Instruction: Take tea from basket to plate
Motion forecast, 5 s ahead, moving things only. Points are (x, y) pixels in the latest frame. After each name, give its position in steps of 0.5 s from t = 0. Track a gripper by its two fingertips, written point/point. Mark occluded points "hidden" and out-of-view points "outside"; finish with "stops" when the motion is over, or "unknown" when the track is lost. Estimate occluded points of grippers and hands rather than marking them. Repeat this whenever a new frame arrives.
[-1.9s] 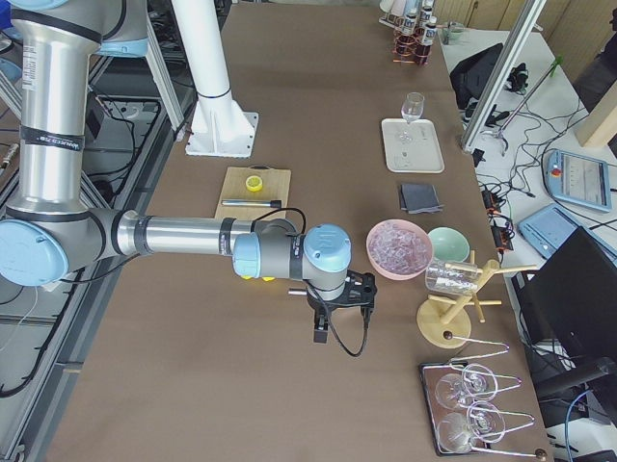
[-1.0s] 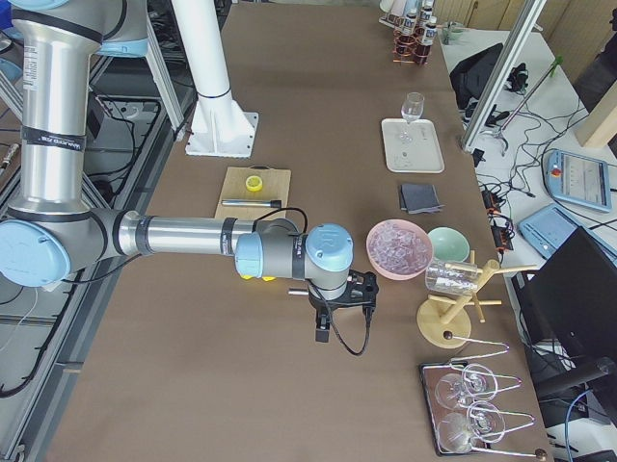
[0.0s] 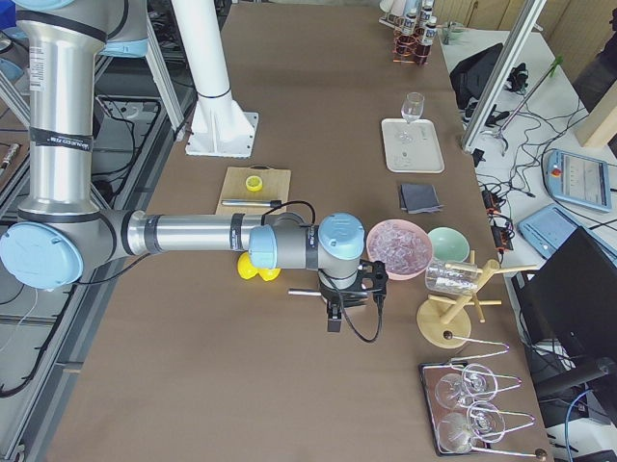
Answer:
robot's right gripper: (334, 292)/(333, 326) (344, 280)/(346, 312) (352, 258)/(361, 286) (355, 235)/(370, 260) (353, 209)/(373, 230) (356, 181)/(381, 196) (363, 142)/(389, 152) (361, 143)/(387, 154) (367, 169)/(390, 185) (369, 181)/(392, 197) (380, 194)/(403, 210)

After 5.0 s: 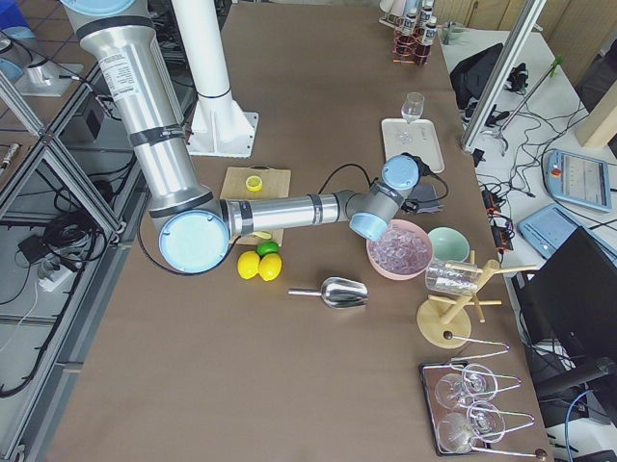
copper wire basket: (411, 42) (411, 42) (411, 42) (411, 42) (411, 42) (411, 42) (411, 42) (410, 42) (408, 39) (397, 31) (384, 36)
tea bottle: (425, 42) (425, 42) (425, 42) (425, 42) (425, 42) (425, 42) (425, 42) (425, 42) (422, 39) (410, 31) (398, 37)
tea bottle: (406, 34) (406, 34) (406, 34) (406, 34) (406, 34) (406, 34) (406, 34) (406, 33) (403, 28) (389, 21) (376, 27)
tea bottle: (421, 27) (421, 27) (421, 27) (421, 27) (421, 27) (421, 27) (421, 27) (421, 26) (419, 22) (405, 16) (391, 21)
robot's right gripper: (380, 194)/(404, 209) (379, 163)/(405, 172) (367, 138)/(392, 147) (358, 122)/(382, 133) (353, 116)/(376, 127) (347, 117)/(370, 128) (346, 116)/(369, 126) (346, 107)/(369, 117) (347, 104)/(371, 113) stops

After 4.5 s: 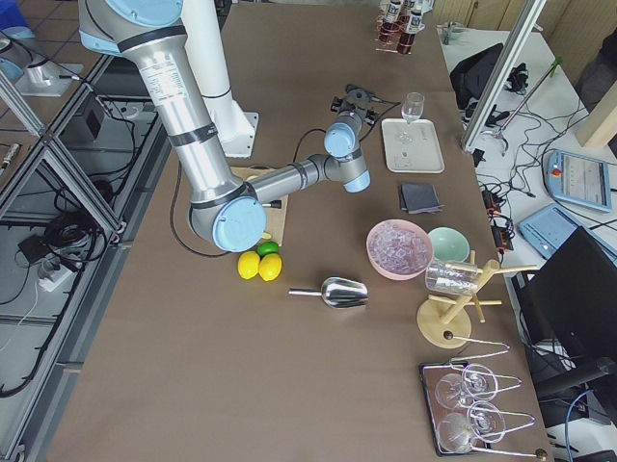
copper wire basket: (397, 31) (384, 36) (371, 41) (359, 51) (349, 73) (339, 96) (331, 114) (329, 120) (327, 124) stops
tea bottle: (410, 31) (398, 36) (387, 42) (376, 53) (364, 77) (352, 102) (344, 119) hidden hidden hidden hidden
tea bottle: (389, 21) (376, 26) (363, 32) (351, 42) (340, 66) (330, 90) (322, 108) (320, 114) (318, 118) stops
tea bottle: (405, 16) (391, 21) (377, 25) (365, 34) (358, 56) (350, 78) (345, 96) (343, 101) (340, 104) (336, 105) (335, 105)
robot's left gripper: outside outside outside outside (355, 25)/(361, 23) (344, 51)/(350, 49) (333, 68)/(339, 66) (330, 75)/(336, 73) (328, 80)/(334, 78) stops
robot's right gripper: (347, 99)/(371, 109) (346, 100)/(371, 109) (347, 100)/(371, 110) (347, 101)/(371, 110) (346, 103)/(370, 113) (344, 106)/(369, 115) (342, 109)/(367, 118) (343, 109)/(368, 118) (343, 109)/(368, 118) (340, 108)/(364, 117) (331, 102)/(355, 111)

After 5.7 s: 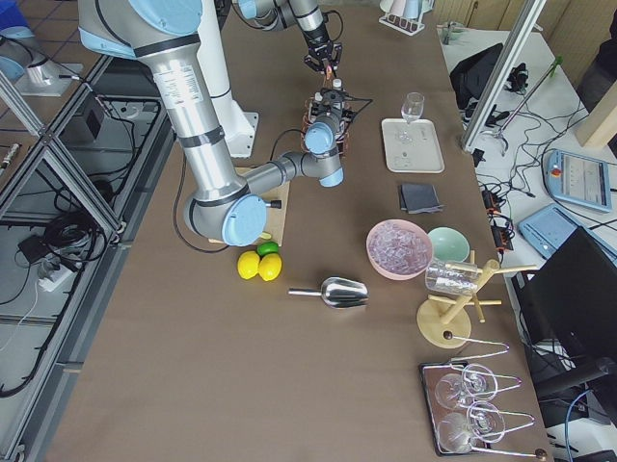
copper wire basket: (325, 126) (325, 126) (325, 126) (325, 126) (325, 125) (326, 123) (326, 122) (327, 120) (328, 117) (329, 115) (338, 104)
tea bottle: (315, 119) (315, 119) (315, 119) (315, 119) (315, 118) hidden hidden hidden hidden hidden (329, 102)
tea bottle: (335, 105) (335, 105) (335, 105) (335, 105) (335, 105) hidden hidden hidden hidden hidden (350, 92)
robot's left gripper: (328, 81)/(334, 79) (328, 81)/(334, 79) (328, 80)/(334, 78) (329, 80)/(335, 78) (329, 79)/(335, 77) (329, 79)/(335, 77) (329, 79)/(335, 77) (330, 78)/(336, 75) (331, 77)/(337, 75) (333, 76)/(339, 73) (342, 65)/(348, 63)
robot's right gripper: (326, 103)/(349, 109) (324, 105)/(347, 110) (326, 110)/(346, 113) (331, 113)/(340, 115) (331, 108)/(339, 110) (330, 105)/(338, 107) (334, 97)/(343, 98) (343, 79)/(352, 82) (362, 73)/(372, 76) (401, 82)/(410, 85) (412, 97)/(420, 100)

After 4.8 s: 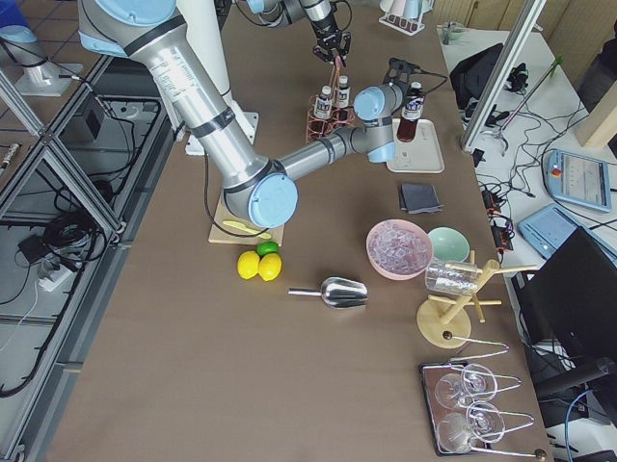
copper wire basket: (330, 114) (347, 94) (365, 75) (383, 56) (392, 44) (400, 32) (406, 33) (408, 37) (408, 40) stops
tea bottle: (411, 114) (409, 122) (408, 131) (407, 140) stops
tea bottle: (321, 113) (339, 90) (357, 68) (375, 45) (386, 34) (396, 23) (400, 24) (401, 27) (402, 30) stops
tea bottle: (341, 101) (359, 81) (377, 61) (394, 40) (403, 30) (411, 20) (415, 21) (417, 23) (417, 26) stops
robot's left gripper: (337, 71)/(343, 69) (351, 53)/(356, 51) (368, 29)/(373, 27) (390, 2)/(395, 0) outside outside outside outside outside outside outside
robot's right gripper: (411, 88)/(420, 91) (411, 106)/(419, 109) (408, 115)/(416, 118) (407, 114)/(415, 117) (400, 111)/(418, 119) (394, 101)/(416, 109) (383, 98)/(405, 106) (373, 111)/(396, 125) (342, 178)/(363, 194) (322, 232)/(339, 256) (313, 271)/(318, 303)

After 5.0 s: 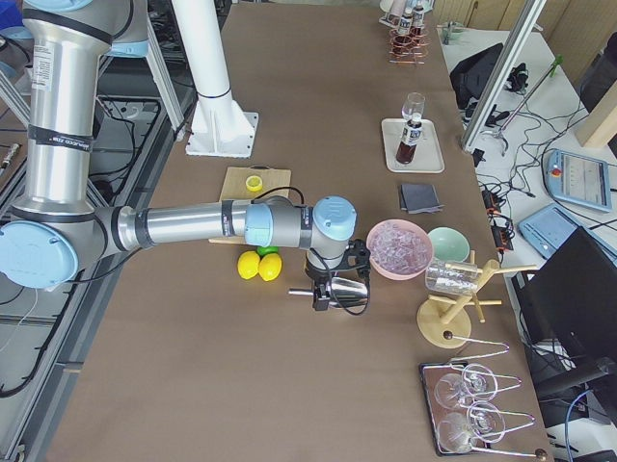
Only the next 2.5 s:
robot's left gripper: outside outside outside outside outside/(357, 3) outside/(344, 4)
robot's right gripper: (312, 274)/(316, 306) (303, 296)/(303, 330) (305, 301)/(304, 334) (303, 307)/(302, 341) (306, 312)/(305, 346) (313, 309)/(310, 343)

